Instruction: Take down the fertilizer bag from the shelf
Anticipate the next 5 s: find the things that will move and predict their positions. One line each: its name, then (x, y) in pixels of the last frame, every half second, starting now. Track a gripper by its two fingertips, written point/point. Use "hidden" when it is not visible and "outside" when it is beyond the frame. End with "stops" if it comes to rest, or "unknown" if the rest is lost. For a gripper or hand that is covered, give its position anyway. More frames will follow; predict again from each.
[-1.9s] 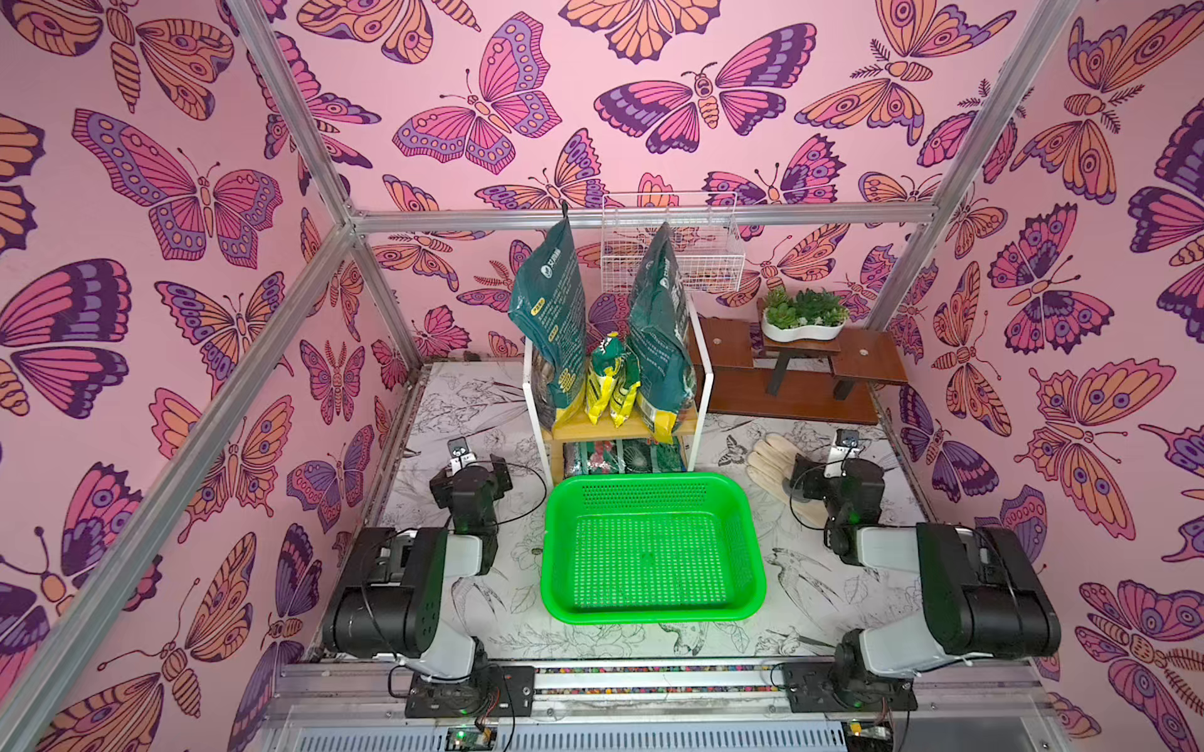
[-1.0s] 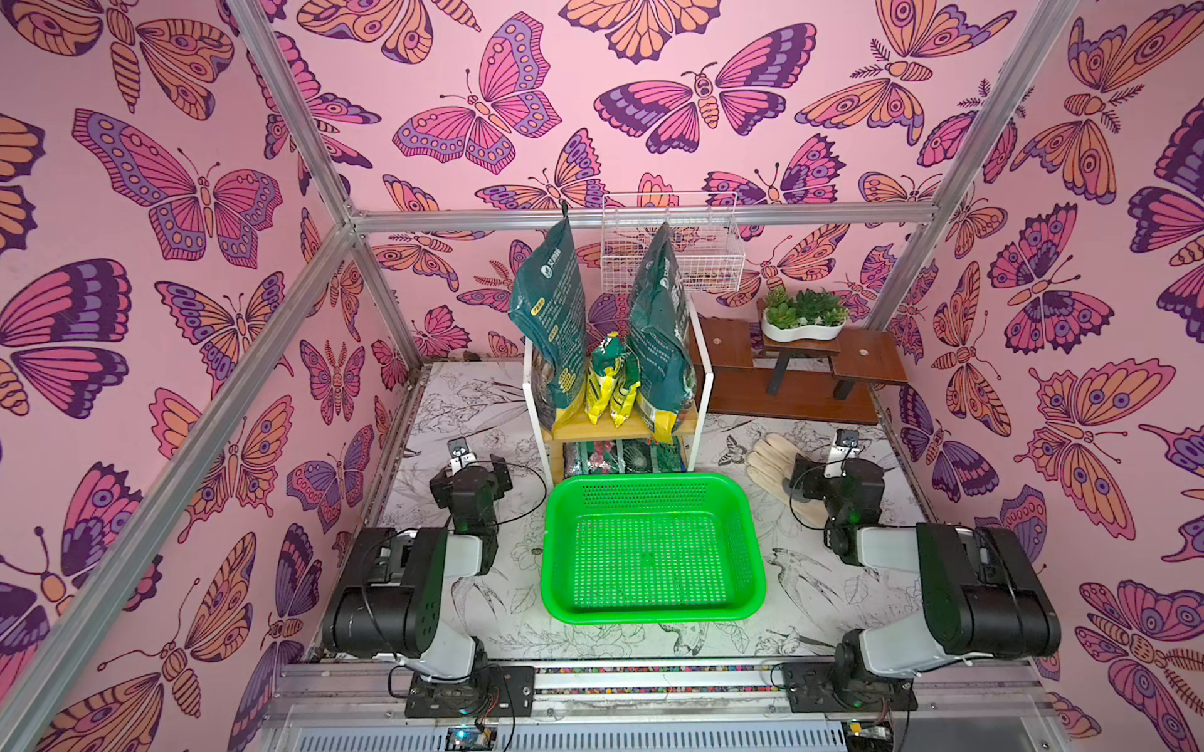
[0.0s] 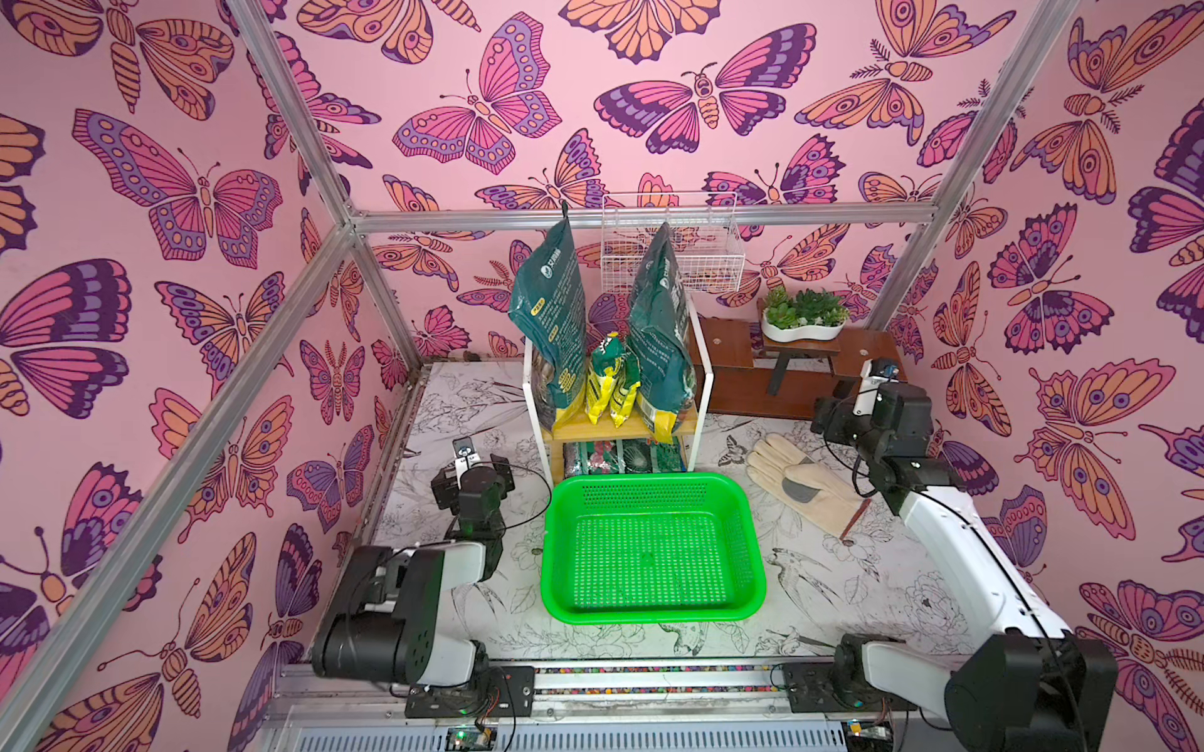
green plastic basket: (653, 547) (653, 547) (653, 547) (653, 547) (662, 545) (677, 544) (691, 543) stops
robot's left gripper: (445, 469)/(492, 455) (403, 465)/(454, 436) (421, 490)/(470, 461) (432, 488)/(481, 461) (430, 487)/(479, 459) (429, 486)/(477, 458) (432, 485)/(480, 457) (444, 464)/(490, 435) (480, 446)/(528, 424) (486, 452)/(533, 430) (486, 455)/(533, 433)
robot's right gripper: (816, 403)/(862, 413) (777, 463)/(812, 470) (736, 528)/(764, 530) (739, 531)/(757, 533) (748, 528)/(760, 528) (768, 515)/(780, 514) (760, 505)/(797, 500) (771, 411)/(823, 415) (700, 390)/(743, 376) (669, 367)/(710, 347) (665, 348)/(693, 334)

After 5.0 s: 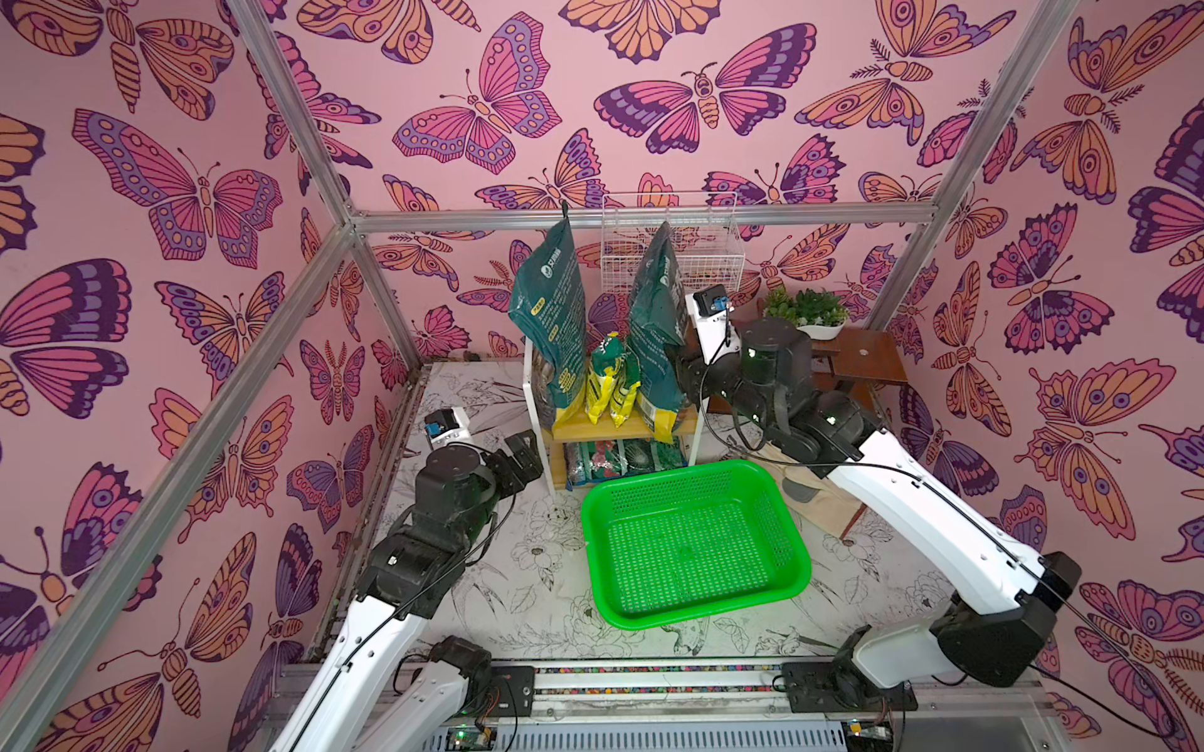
large teal and yellow fertilizer bag: (660, 335) (660, 335) (658, 331) (679, 329) (699, 327) (719, 325) (744, 402) (754, 456) (743, 472) (743, 479) (750, 487)
small yellow and green fertilizer bag: (604, 376) (604, 376) (604, 376) (611, 381) (619, 386) stops
small yellow and green fertilizer bag: (626, 384) (626, 384) (626, 384) (638, 389) (649, 394) (660, 399) stops
robot's left gripper: (486, 455)/(533, 433) (485, 458)/(532, 435) (485, 460)/(532, 437) (485, 460)/(531, 437) (485, 460)/(531, 437) (479, 452)/(527, 431) (513, 447)/(565, 437) (567, 471)/(620, 473) (565, 513)/(616, 513) stops
robot's right gripper: (665, 348)/(693, 334) (678, 339)/(679, 339) (675, 333)/(676, 333) (677, 322)/(678, 321) (697, 297)/(698, 296) (751, 314)/(752, 313) (771, 389)/(772, 388) (773, 446)/(775, 446) (757, 459)/(758, 458) (758, 471)/(759, 471) (764, 477)/(786, 469)

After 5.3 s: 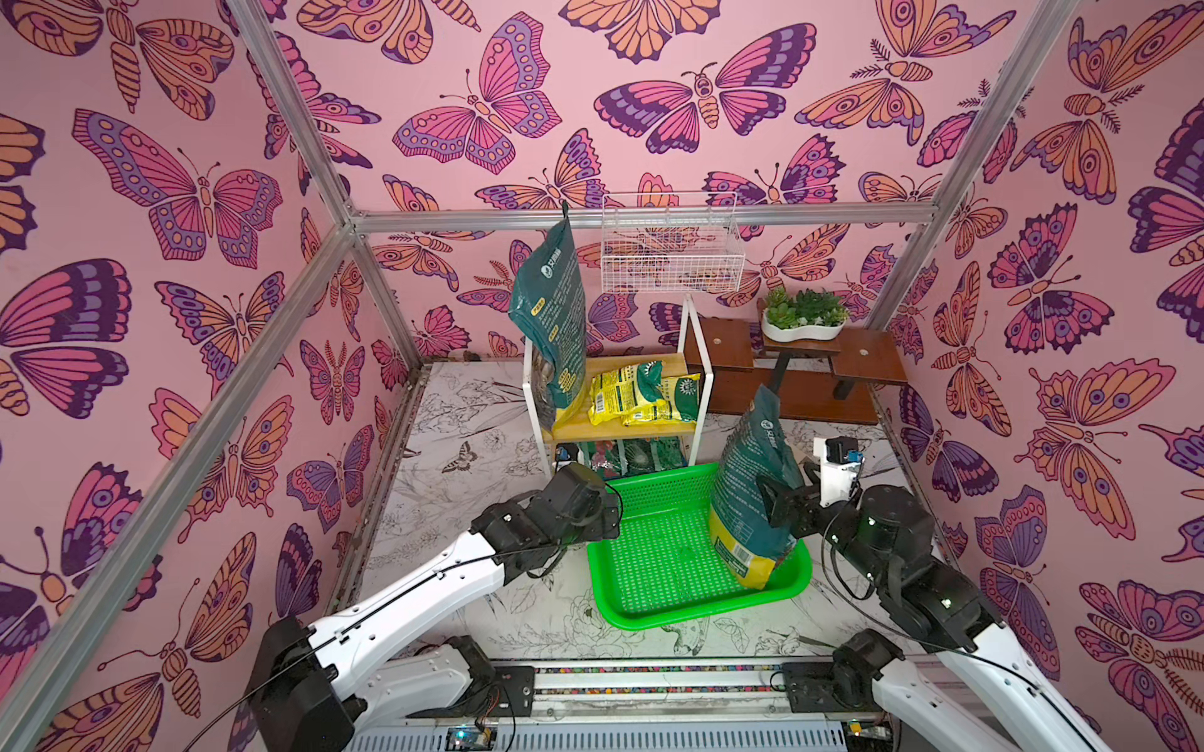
robot's left gripper: (563, 508)/(615, 507) (569, 498)/(621, 497) (572, 496)/(623, 495) (552, 534)/(604, 533) (555, 541)/(606, 540) (550, 540)/(601, 538) (549, 539)/(600, 537) (554, 516)/(606, 512) (511, 478)/(568, 471) (463, 454)/(516, 433) (476, 461)/(524, 438)
robot's right gripper: (757, 477)/(803, 467) (769, 442)/(818, 433) (757, 419)/(797, 415) (733, 451)/(774, 445) (743, 451)/(747, 450) (764, 444)/(765, 444) (747, 452)/(762, 447) (731, 425)/(771, 414) (691, 377)/(733, 359) (584, 371)/(625, 344) (533, 359)/(579, 330)

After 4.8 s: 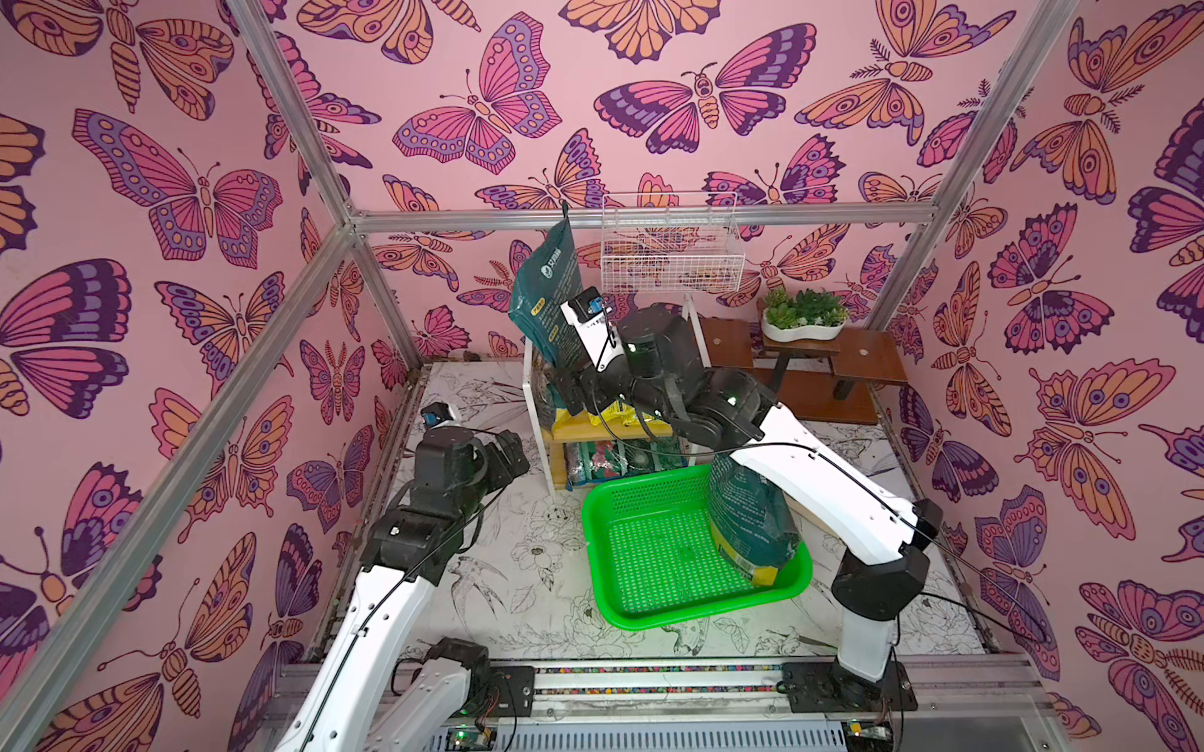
large teal floral fertilizer bag: (553, 312) (554, 312) (553, 312) (553, 312) (553, 308) (562, 291) (613, 316) (647, 376) (675, 437) (687, 464) (689, 478)
robot's left gripper: (469, 461)/(518, 438) (479, 468)/(526, 445) (481, 468)/(527, 446) (479, 470)/(526, 448) (479, 470)/(526, 449) (479, 472)/(526, 450) (482, 472)/(529, 451) (496, 471)/(541, 451) (534, 479)/(581, 468) (542, 493)/(591, 483) (547, 496)/(596, 486)
robot's right gripper: (546, 373)/(591, 341) (525, 348)/(571, 325) (551, 326)/(553, 325) (552, 323)/(553, 322) (551, 319)/(552, 319) (565, 292)/(566, 291) (620, 300)/(621, 299) (662, 359)/(663, 358) (685, 429)/(686, 428) (699, 452)/(700, 451) (701, 472)/(702, 471)

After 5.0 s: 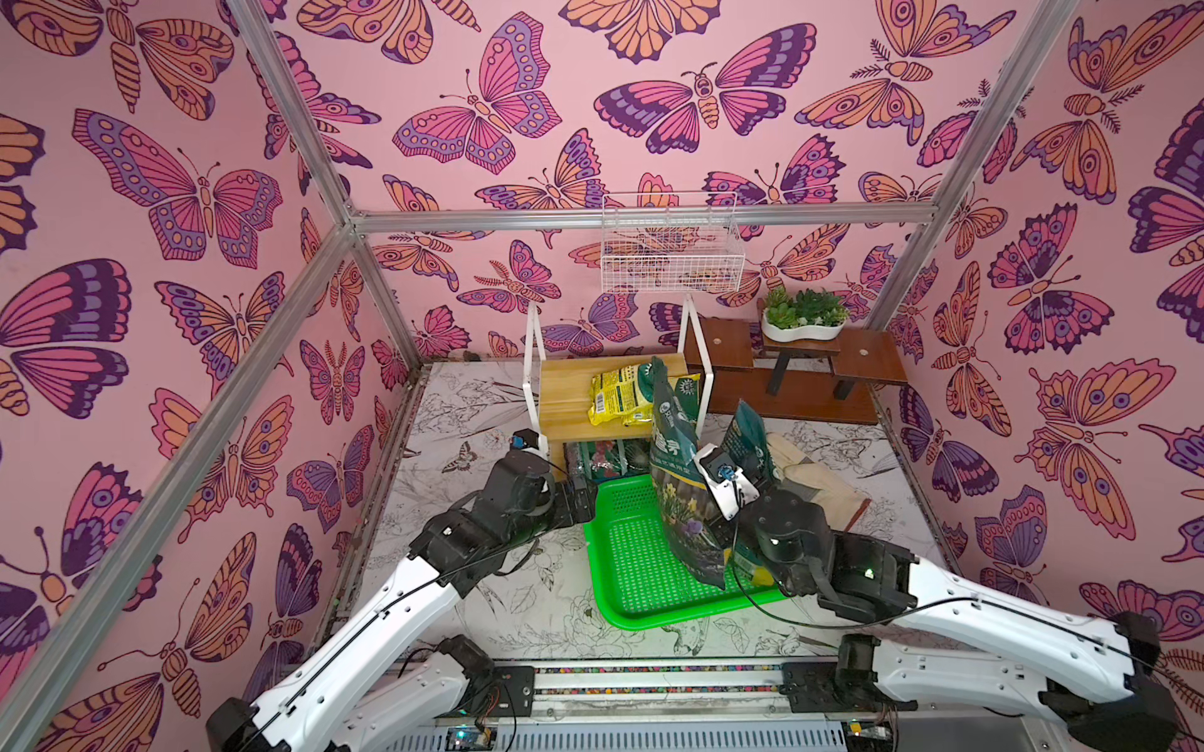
large teal and yellow fertilizer bag: (752, 500) (754, 498) (762, 496) (770, 492) (775, 490) (767, 493) stops
large teal floral fertilizer bag: (689, 478) (689, 483) (700, 491) (708, 494) stops
robot's left gripper: (547, 496)/(596, 486) (547, 497)/(596, 487) (548, 497)/(597, 488) (550, 498)/(599, 489) (549, 497)/(598, 489) (550, 497)/(600, 488) (544, 497)/(594, 488) (544, 483)/(595, 476) (548, 466)/(599, 461) (540, 470)/(590, 463) (535, 474)/(586, 466)
robot's right gripper: (701, 472)/(702, 471) (702, 487)/(703, 487) (727, 495)/(728, 495) (725, 498)/(747, 490) (722, 484)/(778, 467) (733, 450)/(794, 429) (665, 394)/(730, 361) (645, 368)/(685, 353) (631, 360)/(655, 354) (644, 373)/(668, 367) (639, 377)/(662, 369)

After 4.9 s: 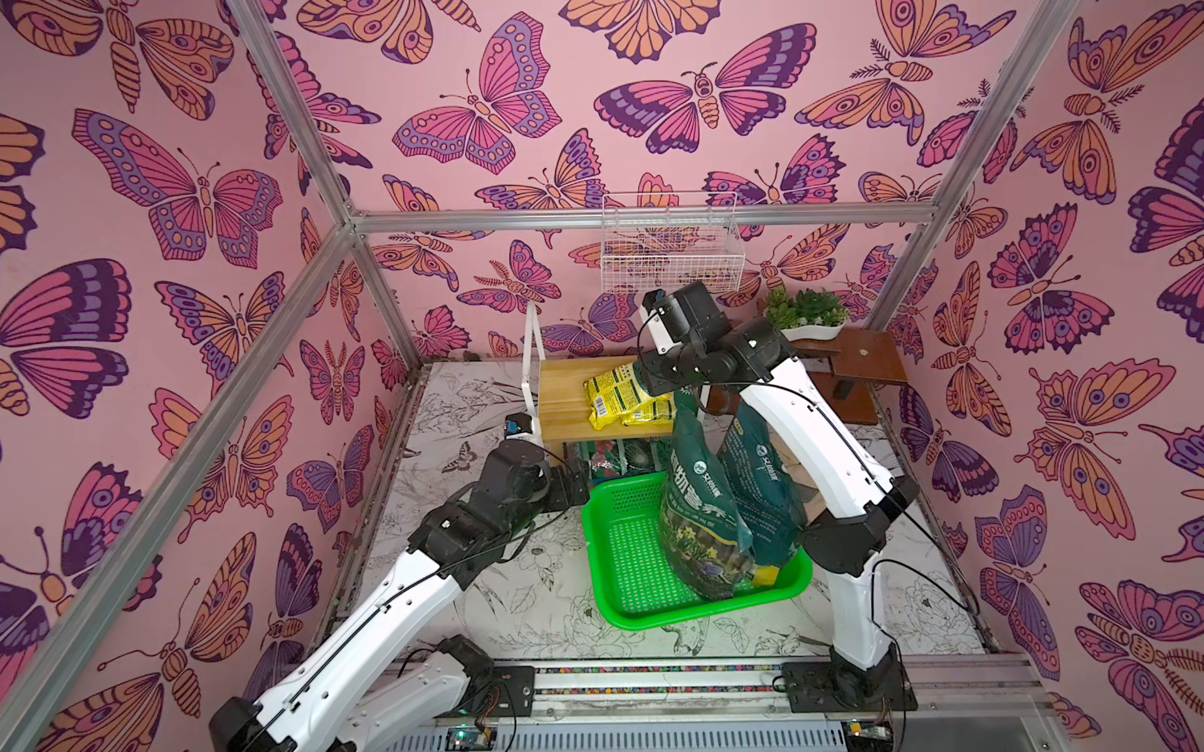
small yellow and green fertilizer bag: (621, 393) (623, 393) (621, 395) (620, 395) (619, 395) (624, 390) (629, 373) (630, 383) (630, 408) (636, 475) (651, 526)
robot's left gripper: (536, 473)/(587, 466) (532, 476)/(583, 467) (532, 477)/(582, 468) (529, 479)/(579, 470) (527, 479)/(577, 469) (527, 479)/(577, 469) (527, 479)/(577, 469) (527, 479)/(576, 469) (518, 479)/(567, 465) (512, 480)/(559, 463) (507, 481)/(554, 463)
robot's right gripper: (639, 376)/(662, 369) (626, 385)/(650, 374) (624, 383)/(649, 371) (625, 396)/(649, 385) (635, 388)/(639, 387) (634, 383)/(635, 383) (642, 358)/(643, 358) (639, 357)/(640, 357) (649, 391)/(650, 390) (638, 463)/(638, 462) (653, 504)/(654, 503)

